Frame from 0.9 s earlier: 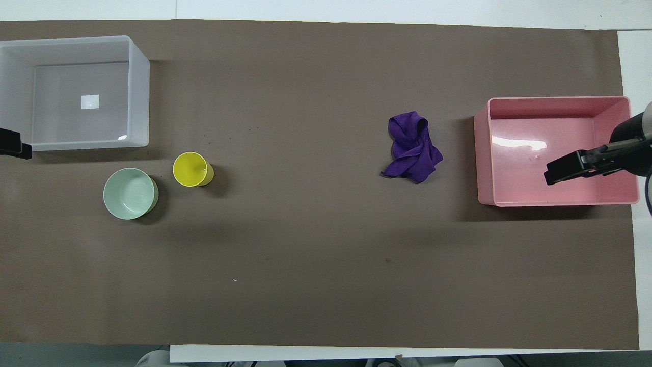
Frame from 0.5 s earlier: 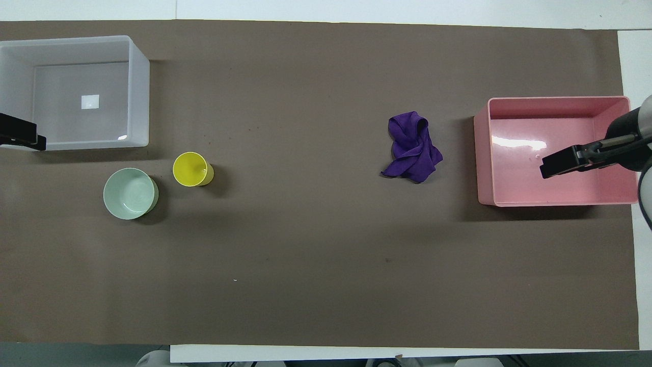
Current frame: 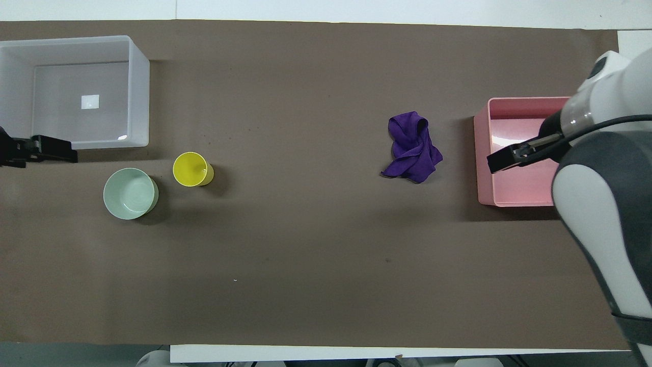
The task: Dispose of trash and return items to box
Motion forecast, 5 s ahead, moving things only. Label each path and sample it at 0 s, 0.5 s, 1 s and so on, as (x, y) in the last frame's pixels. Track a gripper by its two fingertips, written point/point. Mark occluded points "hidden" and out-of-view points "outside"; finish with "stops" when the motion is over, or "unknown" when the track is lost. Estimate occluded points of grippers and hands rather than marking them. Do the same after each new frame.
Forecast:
pale green bowl: (130, 194) (133, 193) (136, 192) (101, 172) (57, 108) (101, 89) stops
yellow cup: (193, 169) (193, 169) (193, 169) (193, 169) (193, 169) (193, 169) (193, 169) (193, 169) (193, 170) (191, 162) (141, 123)
purple cloth: (412, 148) (412, 148) (412, 148) (413, 147) (431, 141) (507, 130) (539, 141) (536, 153) (525, 160) (520, 163) (520, 163)
robot's left gripper: (67, 154)/(19, 159) (126, 198)/(91, 203) (122, 198)/(119, 199) (82, 180)/(81, 180) (30, 115)/(29, 116) (78, 94)/(76, 95) (69, 80)/(36, 91) (172, 148)/(131, 161) (187, 178)/(156, 189) (175, 176)/(174, 177) (127, 129)/(126, 130)
robot's right gripper: (541, 155)/(494, 167) (451, 140)/(412, 150) (431, 144)/(399, 152) (419, 149)/(415, 150) (437, 136)/(435, 137) (517, 124)/(514, 125) (571, 136)/(568, 137) (545, 149)/(542, 150) (556, 146)/(528, 151) (566, 138)/(523, 146) (588, 155)/(539, 164)

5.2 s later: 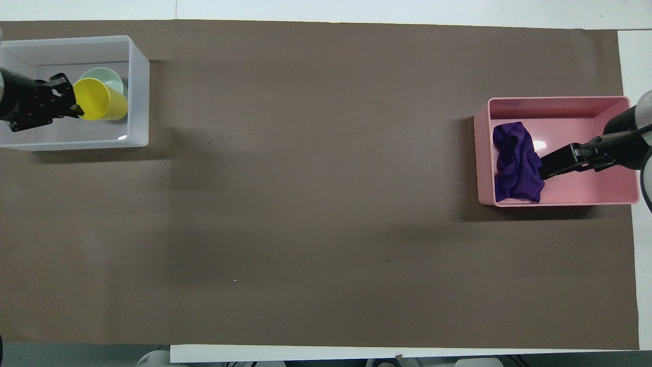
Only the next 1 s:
robot's left gripper: (76, 110)/(75, 111) (71, 103)/(71, 104) (69, 93)/(46, 111)

